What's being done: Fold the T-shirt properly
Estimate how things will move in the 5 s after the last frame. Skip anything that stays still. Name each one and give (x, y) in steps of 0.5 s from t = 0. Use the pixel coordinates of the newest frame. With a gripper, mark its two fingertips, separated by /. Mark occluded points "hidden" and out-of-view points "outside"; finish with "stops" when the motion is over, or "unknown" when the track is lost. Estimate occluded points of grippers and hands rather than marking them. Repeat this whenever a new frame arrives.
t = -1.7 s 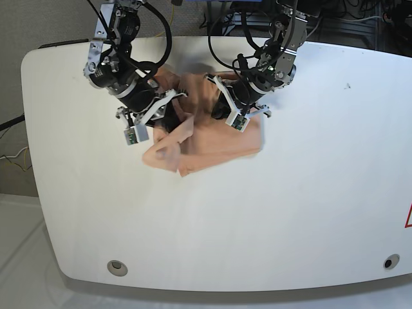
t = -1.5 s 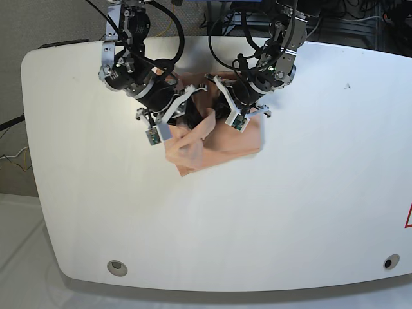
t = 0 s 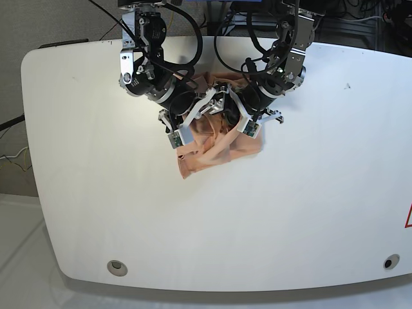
robot's left gripper: (227, 127)/(226, 126) (245, 138)/(242, 137) (285, 149)/(269, 145) (306, 152)/(289, 149) (308, 162)/(291, 160) (324, 193)/(307, 190) (317, 189)/(300, 186) (284, 155)/(267, 151) (269, 146)/(269, 146) (246, 129)/(246, 129) (221, 117)/(221, 116)
robot's right gripper: (237, 122)/(209, 132) (240, 127)/(212, 136) (238, 122)/(210, 132) (252, 115)/(224, 127) (255, 113)/(229, 124) (273, 105)/(250, 117) (263, 132)/(239, 145) (215, 153)/(190, 165) (200, 169)/(199, 169) (209, 165)/(208, 165) (211, 157)/(211, 157)

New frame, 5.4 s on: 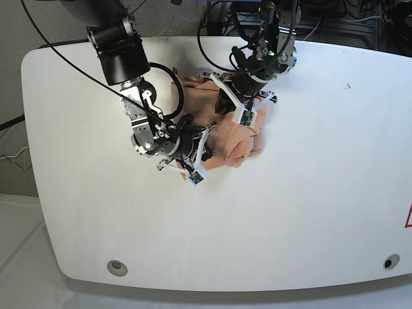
peach T-shirt: (218, 120) (209, 122) (202, 118) (204, 112) (212, 104) (217, 103) (218, 103) (218, 103) (219, 103) (223, 105) (226, 106)
robot's left gripper: (221, 114)/(221, 114) (234, 115)/(233, 115) (246, 124)/(246, 124) (255, 141)/(254, 141) (249, 148)/(248, 148) (258, 157)/(257, 156) (267, 150)/(267, 149) (277, 130)/(276, 130) stops
robot's right gripper: (205, 153)/(205, 153) (187, 152)/(187, 153) (164, 138)/(163, 138) (168, 116)/(167, 116) (181, 110)/(180, 110) (165, 126)/(164, 126) (178, 136)/(177, 136) (184, 134)/(183, 134) (182, 128)/(182, 128) (197, 131)/(197, 131) (219, 141)/(218, 141)

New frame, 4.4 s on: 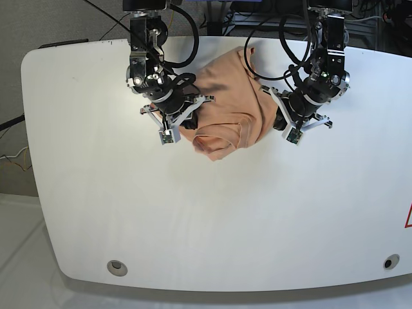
peach T-shirt: (222, 104) (225, 106) (229, 108) (229, 108) (228, 108) (228, 108) (230, 109) (230, 109) (238, 112) (243, 112) (245, 117)
robot's left gripper: (277, 129)/(276, 129) (277, 129)/(276, 129) (277, 129)/(276, 129) (276, 126)/(276, 126) (273, 126)/(273, 126) (245, 112)/(245, 112) (224, 98)/(224, 98) (232, 97)/(232, 96) (253, 105)/(253, 105) (270, 114)/(269, 114) (272, 126)/(271, 126)
robot's right gripper: (195, 127)/(195, 128) (213, 141)/(213, 141) (231, 144)/(230, 144) (231, 154)/(230, 154) (209, 145)/(208, 145) (197, 131)/(197, 132) (200, 126)/(200, 127) (197, 127)/(196, 127) (184, 114)/(183, 114) (190, 96)/(189, 96) (200, 89)/(200, 89)

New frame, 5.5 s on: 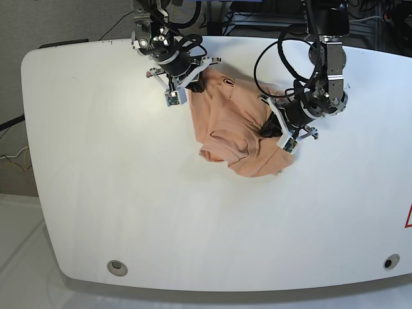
robot's left gripper: (265, 133)/(265, 133) (270, 127)/(270, 127) (275, 139)/(275, 139) (286, 131)/(285, 131) (337, 117)/(337, 117) (386, 85)/(385, 84) (372, 33)/(371, 33) (351, 7)/(350, 7) outside outside (285, 10)/(285, 10)
robot's right gripper: (200, 89)/(199, 89) (206, 113)/(205, 113) (212, 117)/(212, 117) (193, 116)/(193, 117) (130, 109)/(130, 109) (72, 74)/(72, 74) (54, 26)/(54, 26) outside outside outside outside

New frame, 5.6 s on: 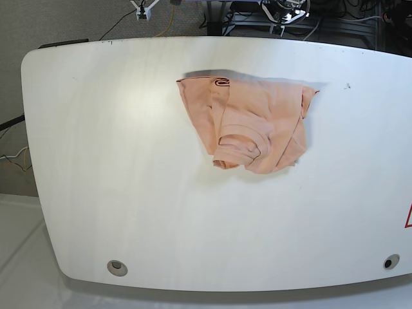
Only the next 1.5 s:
robot's left gripper: (273, 19)/(273, 19) (275, 18)/(275, 18) (282, 19)/(282, 19) (282, 19)/(282, 19)

